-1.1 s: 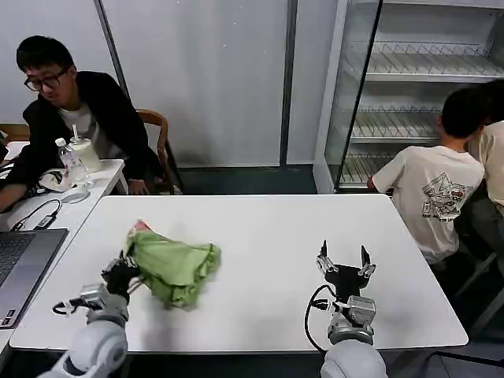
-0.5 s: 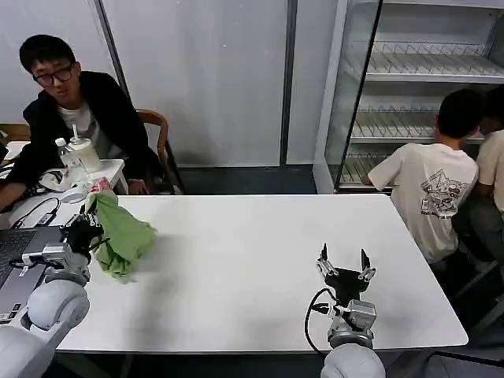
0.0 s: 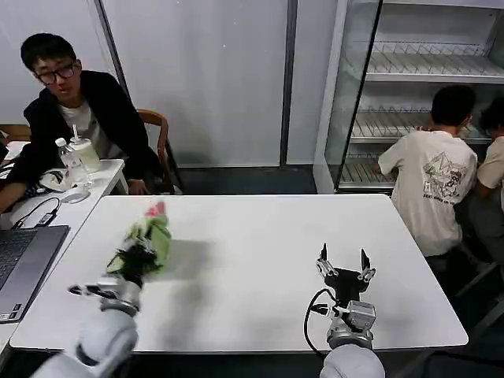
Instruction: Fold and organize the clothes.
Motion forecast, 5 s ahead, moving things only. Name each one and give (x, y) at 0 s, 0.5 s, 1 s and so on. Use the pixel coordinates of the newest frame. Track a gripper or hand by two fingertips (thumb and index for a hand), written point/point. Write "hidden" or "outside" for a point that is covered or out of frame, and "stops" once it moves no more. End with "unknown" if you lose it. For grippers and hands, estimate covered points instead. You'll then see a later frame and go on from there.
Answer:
green shirt with red print: (145, 244) (191, 258) (221, 263) (230, 264) stops
hand on the left: outside outside outside outside outside outside (43, 108)/(45, 114) (49, 94)/(54, 96) (48, 97)/(51, 103) (57, 102)/(60, 108) (59, 101)/(62, 108)
robot's left gripper: (146, 223)/(147, 223) (225, 253)/(225, 253) (249, 257)/(275, 259) (254, 259)/(280, 262) (212, 235)/(240, 236) (159, 209)/(190, 208) (96, 201)/(130, 195) (76, 207)/(110, 198) (72, 210)/(106, 201) stops
robot's right gripper: (325, 243)/(357, 247) (326, 247)/(358, 251) (328, 247)/(360, 252) (325, 247)/(356, 252) (319, 245)/(350, 249) (324, 236)/(356, 240) (334, 225)/(367, 228) (345, 225)/(378, 229) stops

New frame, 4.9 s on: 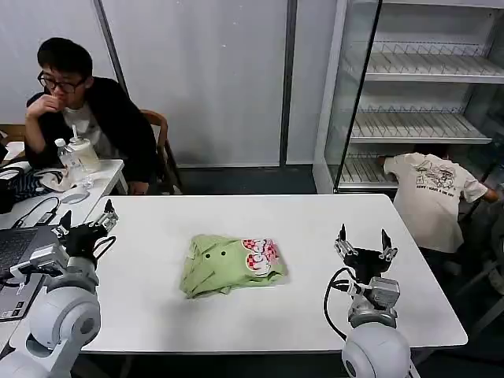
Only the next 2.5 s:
hand on the right: (129, 191)/(136, 196) (129, 191)/(136, 196) (131, 184)/(137, 190) (134, 175)/(139, 181) (139, 166)/(143, 172) (145, 154)/(150, 161)

